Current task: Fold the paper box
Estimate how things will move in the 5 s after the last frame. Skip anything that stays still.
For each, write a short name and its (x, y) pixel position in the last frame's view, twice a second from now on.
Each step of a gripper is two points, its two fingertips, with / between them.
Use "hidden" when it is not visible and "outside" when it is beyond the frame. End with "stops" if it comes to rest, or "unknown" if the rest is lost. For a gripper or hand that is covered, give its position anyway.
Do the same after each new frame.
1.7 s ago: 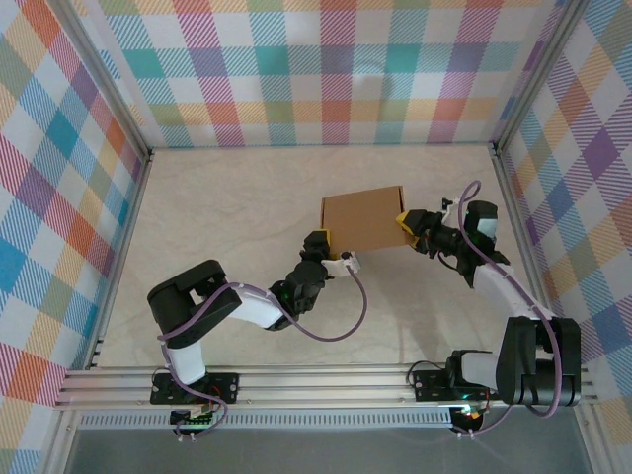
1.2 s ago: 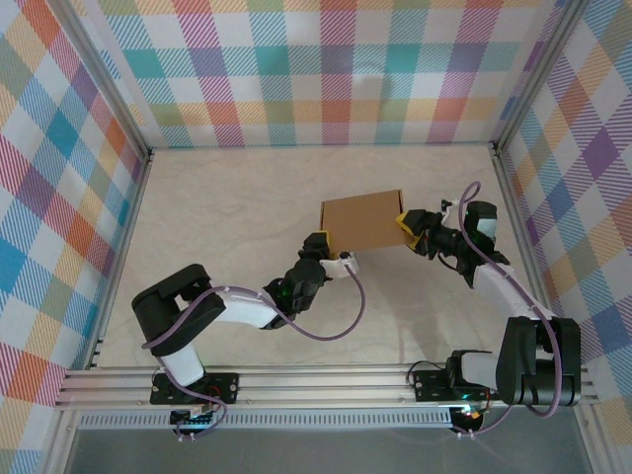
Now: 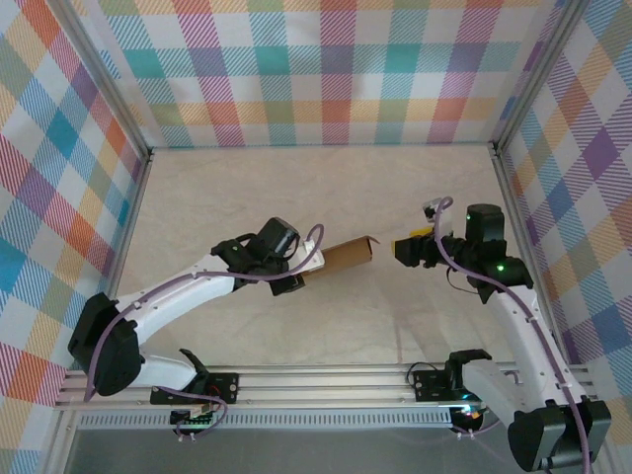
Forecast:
brown cardboard box: (333, 261) (329, 276) (327, 281) (328, 281) (329, 279) (332, 279) (333, 280) (333, 273) stops
robot's left gripper: (295, 266)/(300, 278) (286, 284)/(290, 296) (288, 285)/(292, 297) (290, 285)/(293, 297) (291, 285)/(295, 296) (295, 284)/(299, 295) (296, 283)/(301, 294) (296, 270)/(300, 282) (294, 258)/(306, 285) (283, 238)/(307, 262) (283, 254)/(291, 260)
robot's right gripper: (392, 243)/(409, 235) (372, 255)/(380, 244) (369, 257)/(373, 251) (369, 255)/(369, 255) (369, 252)/(370, 252) (369, 251)/(370, 251) (373, 255)/(373, 254) stops

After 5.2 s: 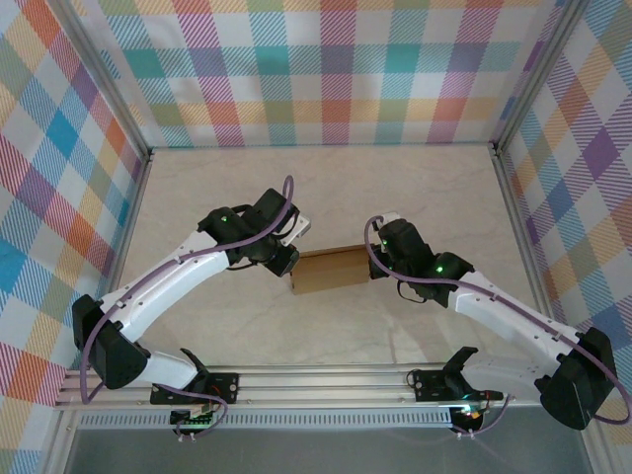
brown cardboard box: (330, 270) (330, 270) (331, 269) (331, 268) (332, 267) (333, 266) (337, 264) (338, 262) stops
robot's left gripper: (282, 254)/(290, 260) (282, 260)/(287, 264) (286, 261)/(286, 261) (290, 254)/(290, 254) (292, 256)/(292, 256) (292, 261)/(292, 261) (296, 259)/(296, 259) (298, 259)/(298, 259) (295, 260)/(301, 261) (285, 261)/(313, 267) (288, 254)/(305, 249)
robot's right gripper: (375, 251)/(375, 251) (374, 251)/(375, 251) (374, 251)/(374, 251) (374, 250)/(374, 250) (375, 250)/(375, 250) (374, 254)/(374, 254) (361, 255)/(388, 247) (373, 242)/(393, 245) (374, 247)/(388, 251) (371, 243)/(384, 247) (371, 244)/(384, 247)

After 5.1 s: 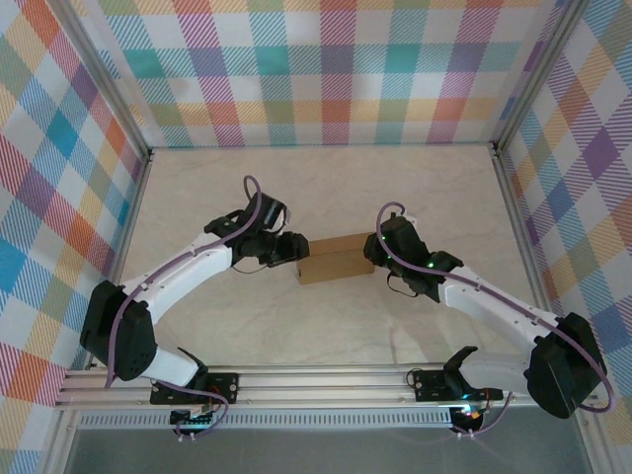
brown cardboard box: (336, 259) (335, 258) (333, 258) (333, 258) (333, 257) (334, 257) (334, 257) (334, 257) (334, 250) (335, 234) (336, 218)
robot's left gripper: (290, 257)/(304, 253) (292, 255)/(298, 253) (292, 254)/(298, 252) (280, 253)/(302, 246) (288, 250)/(293, 249) (269, 251)/(299, 245) (299, 213)/(318, 240) (312, 234)/(315, 258) (312, 243)/(313, 258) (313, 230)/(313, 244) (316, 218)/(316, 230)
robot's right gripper: (371, 244)/(384, 247) (373, 244)/(376, 245) (372, 243)/(375, 244) (362, 237)/(383, 243) (368, 236)/(372, 237) (362, 233)/(379, 238) (375, 230)/(403, 238) (389, 244)/(419, 252) stops

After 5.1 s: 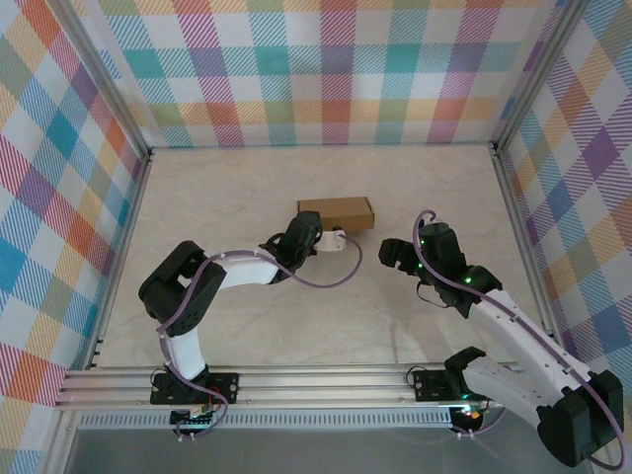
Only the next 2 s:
robot's left gripper: (316, 217)/(316, 230) (311, 218)/(313, 244) (260, 201)/(290, 224) (201, 235)/(236, 236) (202, 237)/(234, 235)
robot's right gripper: (386, 247)/(415, 254) (388, 247)/(417, 255) (394, 233)/(428, 238) (417, 234)/(450, 235) (417, 227)/(450, 228)

